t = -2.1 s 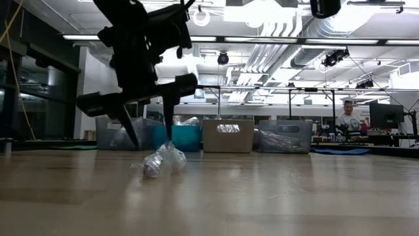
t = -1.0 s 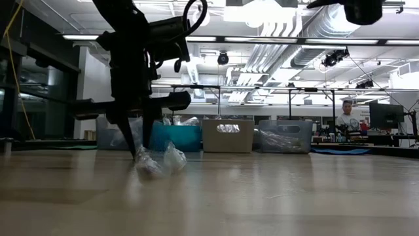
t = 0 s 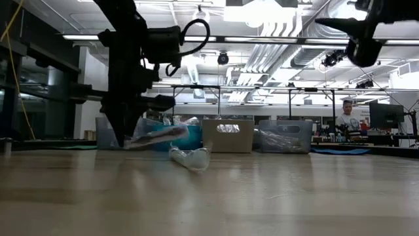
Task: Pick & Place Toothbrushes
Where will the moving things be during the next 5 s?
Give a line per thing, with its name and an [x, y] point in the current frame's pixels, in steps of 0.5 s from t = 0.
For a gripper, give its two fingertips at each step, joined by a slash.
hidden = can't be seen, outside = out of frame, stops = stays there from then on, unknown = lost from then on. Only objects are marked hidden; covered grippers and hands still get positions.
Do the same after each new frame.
pink toothbrush in clear wrapper: [156, 138] [163, 122] [178, 90] [207, 57] [218, 39] [222, 79] [221, 108] [222, 118] [223, 125] stops
robot's left gripper: [125, 146]/[124, 146] [125, 136]/[124, 136] [133, 113]/[132, 113] [165, 91]/[164, 91] [189, 58]/[189, 58] [207, 80]/[206, 81] [210, 96]/[209, 97] [214, 104]/[212, 105] [224, 98]/[216, 105] [220, 86]/[210, 93] [183, 97]/[165, 100]
robot's right gripper: outside/[314, 19] [325, 12]/[315, 32] [339, 36]/[329, 54] [347, 37]/[336, 54] stops

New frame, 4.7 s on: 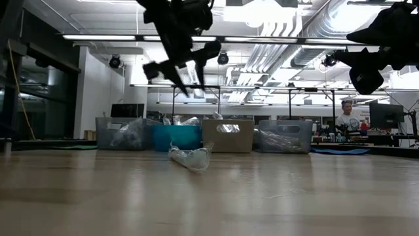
green toothbrush in clear wrapper: [190, 158] [190, 158] [190, 158] [191, 158] [189, 157] [211, 91] [200, 73] [180, 97] [174, 111] [178, 123] [179, 126]
robot's left gripper: [205, 89]/[192, 95] [180, 107]/[160, 111] [187, 124]/[166, 130] [181, 153]/[159, 157] [164, 158]/[160, 159] [187, 100]/[186, 100] [188, 77]/[189, 77] [177, 105]/[178, 105] [170, 115]/[170, 115] [168, 126]/[172, 124] [181, 111]/[189, 106]

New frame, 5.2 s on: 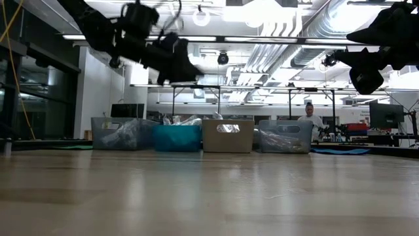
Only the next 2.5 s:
robot's left gripper: [197, 84]/[203, 78] [189, 41]/[191, 37] [140, 30]/[135, 25] [116, 47]/[108, 41] [115, 70]/[109, 65] [115, 69]/[110, 64]

